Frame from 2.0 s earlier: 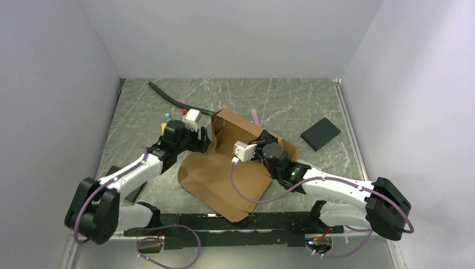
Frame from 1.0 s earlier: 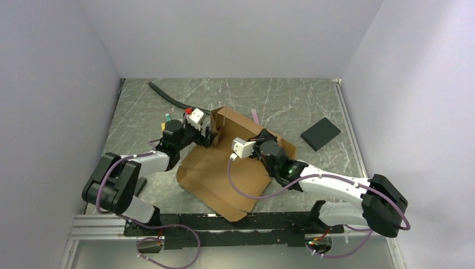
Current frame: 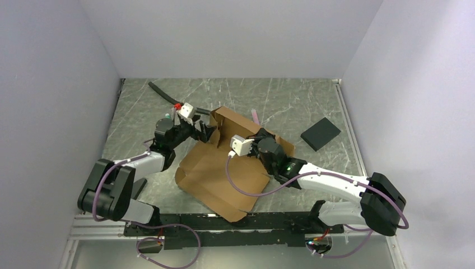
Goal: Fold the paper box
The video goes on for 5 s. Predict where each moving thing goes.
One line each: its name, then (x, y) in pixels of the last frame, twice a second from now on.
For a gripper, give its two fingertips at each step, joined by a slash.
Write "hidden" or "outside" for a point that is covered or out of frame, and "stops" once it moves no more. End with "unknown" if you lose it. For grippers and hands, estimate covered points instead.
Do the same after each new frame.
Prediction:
brown cardboard box: (231, 163) (231, 163) (226, 162) (223, 161) (223, 161) (223, 161) (223, 161) (223, 161) (220, 161) (216, 163) (216, 164)
robot's left gripper: (201, 117)/(216, 127) (197, 106)/(213, 113) (197, 110)/(212, 117) (193, 111)/(210, 117) (190, 126)/(206, 128) (197, 121)/(200, 121) (196, 123)/(197, 123) (196, 121)/(204, 122) (202, 123)/(202, 123) (201, 129)/(201, 129) (203, 133)/(203, 133)

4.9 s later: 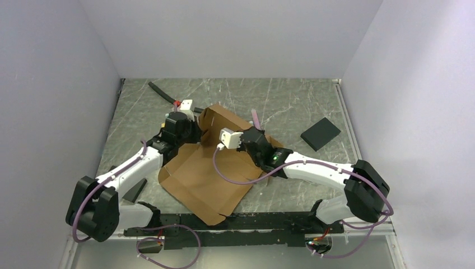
robot's left gripper: (203, 132)/(203, 132) (203, 139)/(203, 139) (205, 138)/(205, 138) (206, 140)/(208, 140) (202, 144)/(213, 142) (190, 146)/(202, 146) (167, 135)/(180, 134) (169, 117)/(181, 119) (190, 117)/(195, 123) (200, 124)/(203, 131) (203, 131)/(207, 138)

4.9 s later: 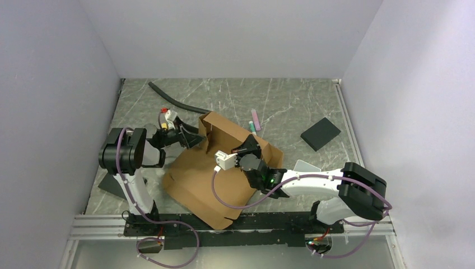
brown cardboard box: (220, 169) (220, 169) (220, 169) (221, 169) (231, 168) (240, 167) (247, 166) (247, 166) stops
robot's left gripper: (202, 131)/(206, 137) (204, 129)/(211, 136) (203, 130)/(208, 133) (205, 130)/(210, 133) (209, 130)/(209, 130) (216, 126)/(216, 126) (227, 130)/(227, 130) (224, 127)/(229, 129) (228, 122)/(228, 122) (220, 124)/(230, 126) (204, 127)/(222, 130)
robot's right gripper: (249, 136)/(249, 136) (248, 136)/(248, 136) (248, 136)/(248, 136) (247, 136)/(247, 136) (245, 145)/(245, 135) (254, 130)/(261, 110) (242, 129)/(245, 125) (241, 127)/(243, 124) (241, 127)/(243, 124) (252, 126)/(258, 116) (281, 138)/(295, 122)

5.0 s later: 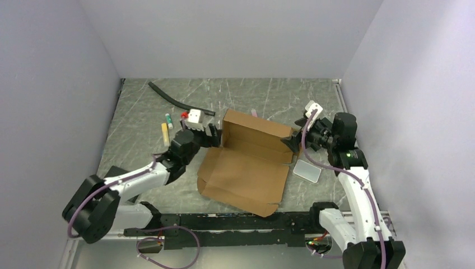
brown cardboard box: (248, 162) (248, 161) (249, 159) (247, 159) (247, 151) (238, 155) (236, 156) (237, 155) (239, 154) (242, 153) (244, 153)
robot's left gripper: (204, 127)/(222, 130) (206, 139)/(222, 139) (212, 136)/(225, 136) (214, 130)/(228, 132) (220, 122)/(220, 122) (199, 131)/(199, 131) (197, 136)/(197, 136) (197, 137)/(197, 137) (199, 138)/(199, 138) (204, 137)/(204, 137) (206, 138)/(206, 138)
robot's right gripper: (281, 138)/(295, 122) (297, 138)/(315, 126) (298, 145)/(314, 136) (298, 145)/(314, 136) (298, 145)/(314, 136) (282, 138)/(295, 126) (274, 127)/(285, 120) (276, 121)/(276, 121) (267, 128)/(268, 127) (268, 122)/(268, 122) (262, 125)/(262, 125)

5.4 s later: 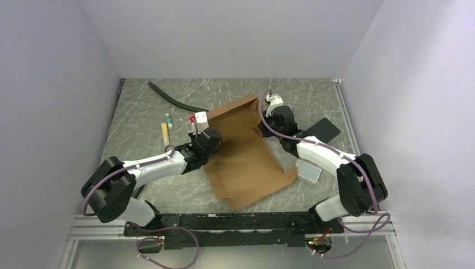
brown cardboard box: (245, 153) (248, 151) (251, 150) (255, 152) (255, 154) (253, 156) (251, 158) (249, 160) (256, 161) (262, 162) (265, 161)
green and white glue stick: hidden (190, 127) (183, 127) (179, 126) stops
robot's left gripper: (205, 139)/(205, 139) (208, 137)/(208, 137) (210, 137)/(210, 137) (213, 137)/(213, 137) (214, 136)/(214, 136) (217, 132)/(217, 132) (217, 132)/(217, 132) (217, 134)/(217, 134) (217, 138)/(217, 138) (220, 144)/(220, 144) (223, 144)/(223, 144)
robot's right gripper: (258, 125)/(259, 125) (259, 122)/(260, 122) (254, 123)/(254, 123) (266, 126)/(266, 126) (278, 128)/(280, 127) (271, 139)/(280, 131) (284, 135)/(295, 123) (280, 137)/(290, 127) (276, 127)/(280, 124) (278, 122)/(279, 121) (280, 119)/(281, 119)

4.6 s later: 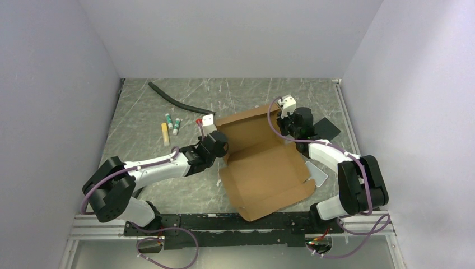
brown cardboard box: (263, 162) (266, 161) (269, 161) (267, 163) (267, 164) (262, 162) (256, 156) (254, 155) (252, 156) (248, 160) (245, 162)
robot's left gripper: (221, 144)/(221, 144) (223, 144)/(223, 144) (223, 145)/(223, 145) (221, 147)/(221, 147) (222, 148)/(222, 148) (216, 146)/(216, 146) (208, 141)/(223, 139) (191, 120)/(212, 122) (202, 137)/(216, 134) (208, 132)/(208, 132) (205, 133)/(211, 134)
robot's right gripper: (278, 122)/(279, 121) (279, 118)/(280, 117) (278, 117)/(286, 113) (277, 118)/(283, 115) (274, 118)/(278, 117) (275, 123)/(290, 109) (285, 128)/(299, 112) (284, 131)/(297, 115) (283, 132)/(295, 116) stops

